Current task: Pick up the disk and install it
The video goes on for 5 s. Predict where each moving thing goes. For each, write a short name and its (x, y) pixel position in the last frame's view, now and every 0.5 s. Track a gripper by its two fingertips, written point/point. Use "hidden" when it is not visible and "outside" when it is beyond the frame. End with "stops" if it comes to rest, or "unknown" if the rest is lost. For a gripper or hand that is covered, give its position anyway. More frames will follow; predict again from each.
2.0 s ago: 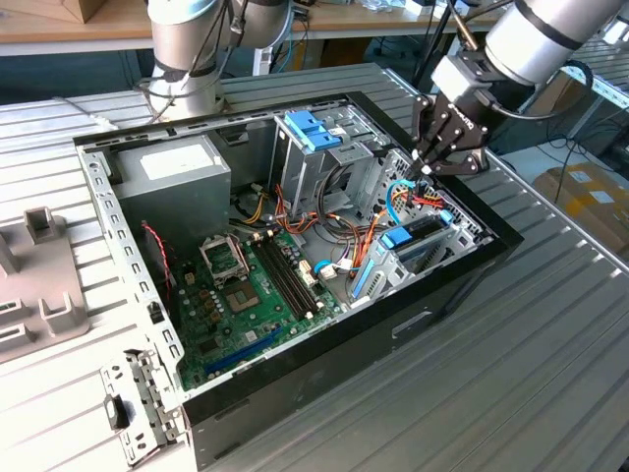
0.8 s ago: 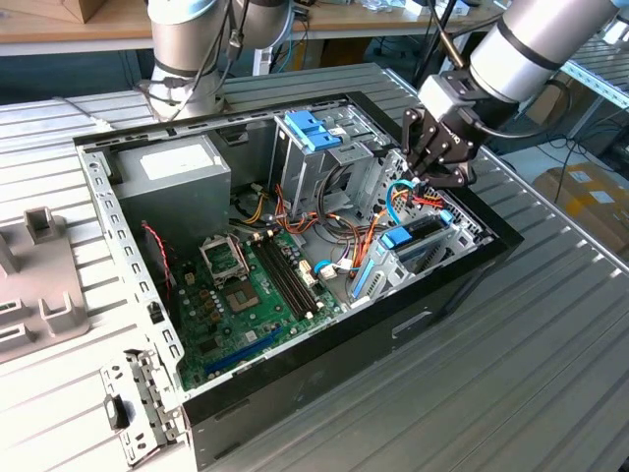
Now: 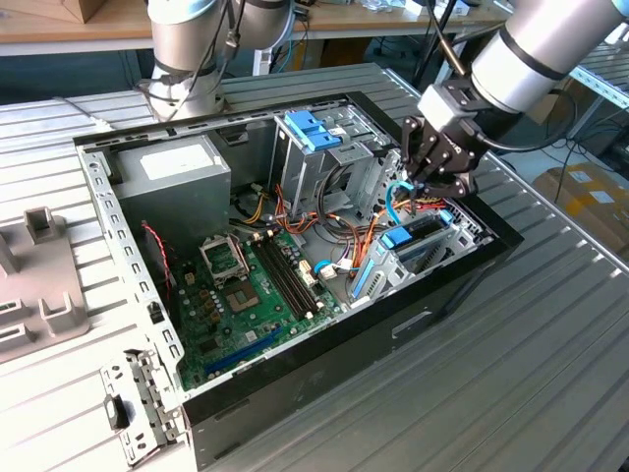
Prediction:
gripper: (404, 193)/(404, 194) (400, 194)/(400, 194) (403, 191)/(403, 191) (410, 181)/(410, 181) (416, 166)/(417, 167) (420, 157)/(420, 157) (420, 156)/(420, 156) (419, 155)/(420, 157) (412, 144)/(428, 167) (413, 144)/(432, 171) (420, 151)/(440, 178)

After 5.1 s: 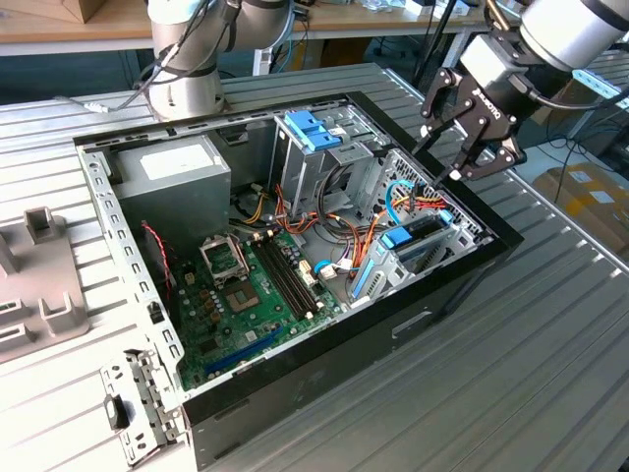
gripper: (421, 152)/(440, 180) (418, 163)/(436, 191) (414, 171)/(432, 198) (410, 178)/(428, 205) (407, 180)/(425, 206) (409, 174)/(427, 201) (413, 172)/(431, 200) (414, 177)/(432, 205) (412, 179)/(429, 206) (409, 181)/(426, 209) (406, 181)/(421, 208)

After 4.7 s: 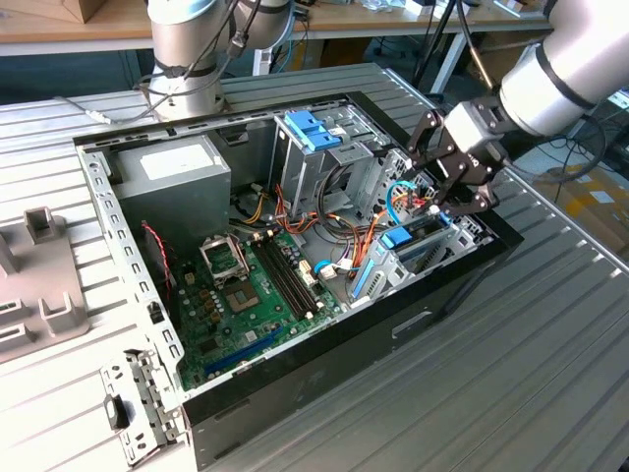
gripper: (407, 181)/(423, 209) (405, 180)/(421, 208) (405, 181)/(421, 208) (408, 188)/(416, 202) (406, 188)/(415, 203) (398, 189)/(407, 204) (393, 188)/(401, 202) (394, 185)/(403, 200) (398, 187)/(406, 202) (402, 184)/(411, 199) (407, 187)/(415, 202)

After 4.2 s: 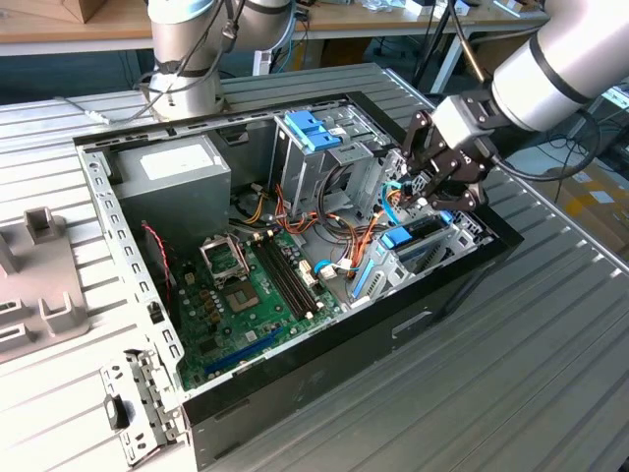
gripper: (399, 187)/(407, 202) (404, 185)/(413, 200) (407, 187)/(415, 202) (405, 182)/(418, 206) (408, 177)/(421, 202) (412, 177)/(425, 202) (420, 177)/(433, 201) (427, 167)/(441, 192) (431, 168)/(442, 187) (439, 175)/(440, 178) (442, 175)/(442, 176)

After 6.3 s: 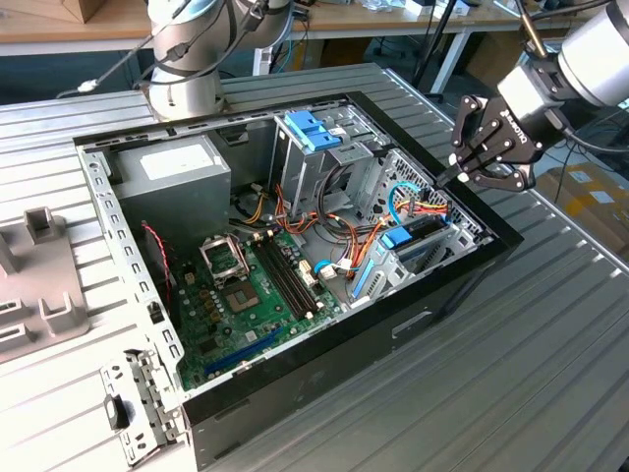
gripper: (445, 175)/(446, 175) (452, 185)/(452, 185) (457, 192)/(458, 193) (461, 191)/(462, 191) (470, 188)/(470, 188) stops

